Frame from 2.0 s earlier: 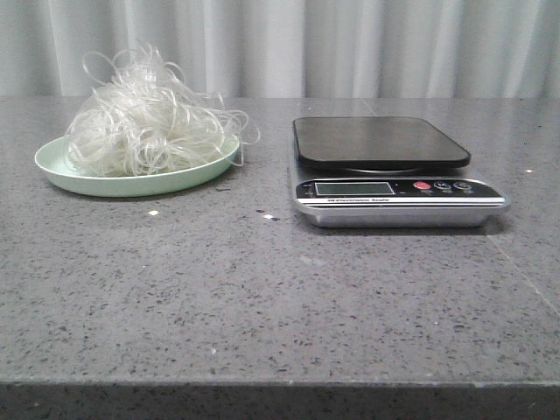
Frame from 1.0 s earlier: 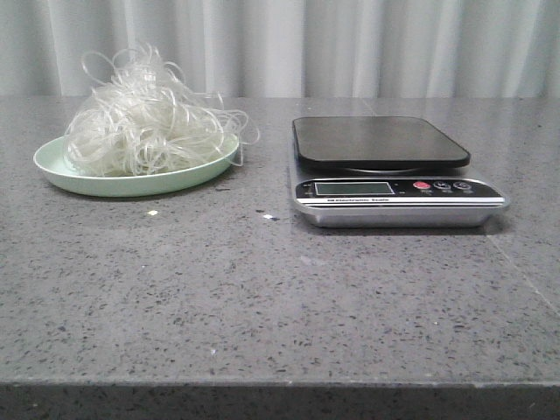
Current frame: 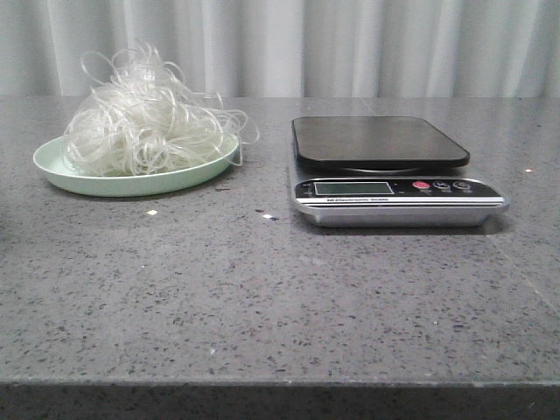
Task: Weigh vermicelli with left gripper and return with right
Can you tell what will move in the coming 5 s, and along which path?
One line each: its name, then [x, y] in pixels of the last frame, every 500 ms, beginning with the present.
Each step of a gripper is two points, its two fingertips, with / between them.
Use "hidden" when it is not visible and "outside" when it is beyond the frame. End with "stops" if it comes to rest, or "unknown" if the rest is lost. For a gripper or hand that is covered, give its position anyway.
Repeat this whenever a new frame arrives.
white vermicelli bundle: [150, 125] [150, 125] [150, 130] [152, 138] [159, 84] [166, 28] [303, 26] [396, 77] [396, 107] [399, 104] [400, 100]
pale green plate: [137, 160] [137, 160] [137, 160] [137, 160] [131, 161] [125, 162] stops
left gripper: outside outside [105, 86]/[167, 105] [127, 127]/[176, 139] [139, 65]/[175, 73] [150, 1]/[175, 4] outside [374, 31]/[401, 39] [358, 65]/[400, 71] [334, 49]/[399, 50] outside

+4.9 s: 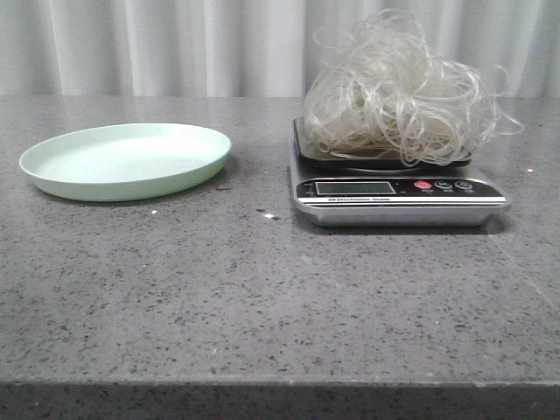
white vermicelli bundle: [400, 100] [400, 100] [400, 100] [400, 100] [400, 100] [400, 100] [398, 107] [399, 110] [406, 107] [413, 103] hidden
right gripper: outside outside outside outside outside outside outside [340, 103]/[401, 88] [351, 94]/[403, 83] [363, 84]/[405, 78] outside

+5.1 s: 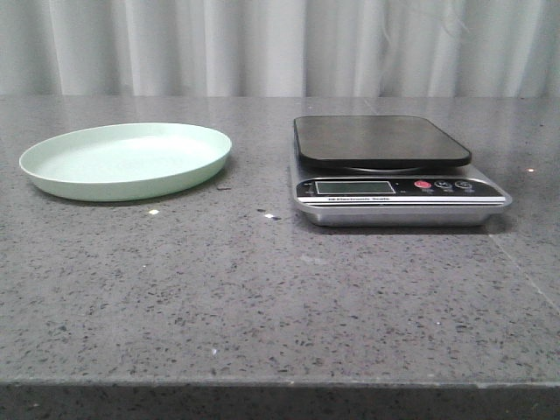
white vermicelli bundle: hidden [214, 13] [131, 102] [134, 136] [136, 136] [134, 130] stops
right gripper: outside outside [87, 70]/[121, 68] [89, 116]/[128, 109] [83, 120]/[137, 108] [74, 72]/[138, 67] outside outside outside outside outside

